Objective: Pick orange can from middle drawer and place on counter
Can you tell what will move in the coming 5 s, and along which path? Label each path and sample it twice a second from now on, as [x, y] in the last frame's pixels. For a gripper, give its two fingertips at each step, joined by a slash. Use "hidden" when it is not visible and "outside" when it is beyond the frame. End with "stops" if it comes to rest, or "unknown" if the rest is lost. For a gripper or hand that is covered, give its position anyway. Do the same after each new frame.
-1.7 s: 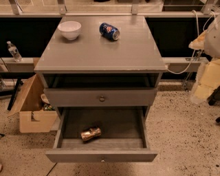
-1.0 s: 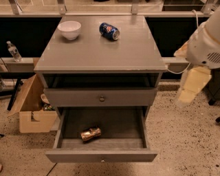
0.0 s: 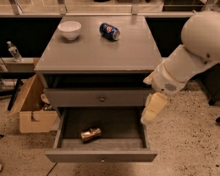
robot gripper with yellow fingers: [144, 122]/[144, 81] [126, 133]/[129, 95] [108, 144]/[113, 108] [109, 146]/[114, 111] [107, 146]/[112, 113] [103, 144]/[108, 114] [101, 144]/[104, 114] [99, 143]/[102, 113] [97, 141]/[98, 112] [94, 143]/[94, 115] [92, 145]/[91, 118]

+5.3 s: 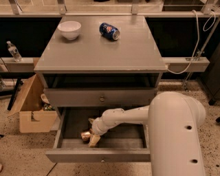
orange can: [91, 134] [90, 135] [95, 135] [104, 131] [118, 124] [120, 119] [129, 103] [135, 89] [137, 80] [139, 65] [139, 45]
robot gripper with yellow fingers: [91, 146]/[89, 119] [89, 142]/[89, 125] [93, 141]/[94, 127] [103, 138]/[103, 124] [117, 132]/[117, 116] [119, 127]/[119, 111] [127, 112]/[127, 95] [133, 98]/[133, 79] [136, 89]/[135, 70] [138, 75]/[137, 56] [138, 55]/[137, 36]

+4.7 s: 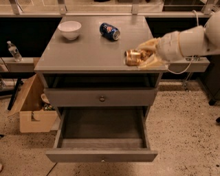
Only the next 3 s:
orange can: [140, 57] [139, 39] [137, 34] [135, 36] [131, 37] [128, 39] [130, 42]
robot gripper with yellow fingers: [139, 67]/[137, 47] [137, 48]/[137, 30] [134, 42]/[136, 25] [131, 42]/[135, 27] [127, 42]/[132, 29] [123, 44]/[130, 28] [123, 48]/[131, 23]

